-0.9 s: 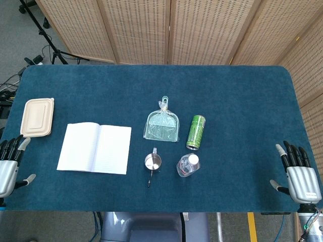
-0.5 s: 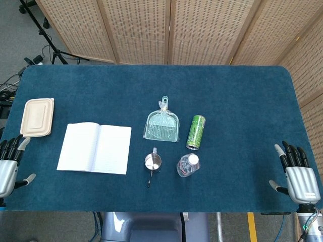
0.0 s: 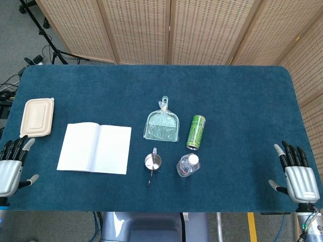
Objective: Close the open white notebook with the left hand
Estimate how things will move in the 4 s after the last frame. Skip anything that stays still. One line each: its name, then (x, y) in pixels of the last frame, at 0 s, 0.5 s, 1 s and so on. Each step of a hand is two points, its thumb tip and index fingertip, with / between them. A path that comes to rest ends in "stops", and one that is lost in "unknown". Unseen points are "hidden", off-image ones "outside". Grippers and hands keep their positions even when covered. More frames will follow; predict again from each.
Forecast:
white notebook: (94, 148) (94, 148) (94, 148) (94, 148) (94, 148) (94, 148) (97, 143) (107, 138) (116, 142)
left robot hand: (38, 175)/(34, 139) (49, 174)/(50, 139) (69, 175)/(75, 143) (73, 172)/(80, 141) (77, 171)/(84, 141) (78, 171)/(85, 141) (79, 164)/(87, 139) (89, 159)/(96, 134) (95, 161)/(99, 133)

